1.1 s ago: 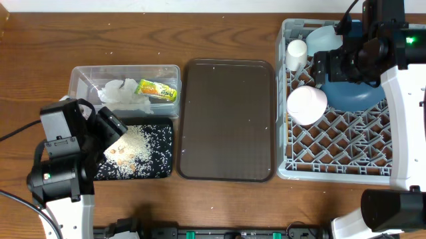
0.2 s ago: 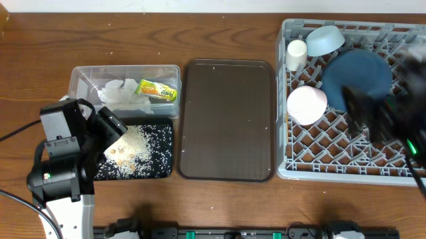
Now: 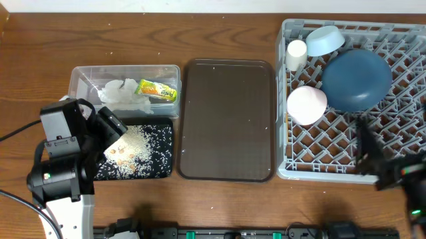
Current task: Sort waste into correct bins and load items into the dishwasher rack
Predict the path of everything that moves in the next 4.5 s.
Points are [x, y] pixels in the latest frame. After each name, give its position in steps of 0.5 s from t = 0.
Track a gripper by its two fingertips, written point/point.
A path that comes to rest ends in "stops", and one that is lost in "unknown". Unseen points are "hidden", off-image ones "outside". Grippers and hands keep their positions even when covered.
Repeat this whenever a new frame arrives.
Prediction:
robot's left gripper: [89, 136]/[114, 117] [89, 136]/[114, 117] [89, 136]/[114, 117] [89, 136]/[114, 117] [89, 136]/[114, 117] [92, 145]/[120, 128] [102, 145]/[127, 134] [115, 129]/[139, 126] [124, 137]/[152, 135] [122, 136]/[152, 135]
robot's right gripper: [357, 114]/[419, 101] [310, 135]/[353, 124] [297, 141]/[333, 132] stops

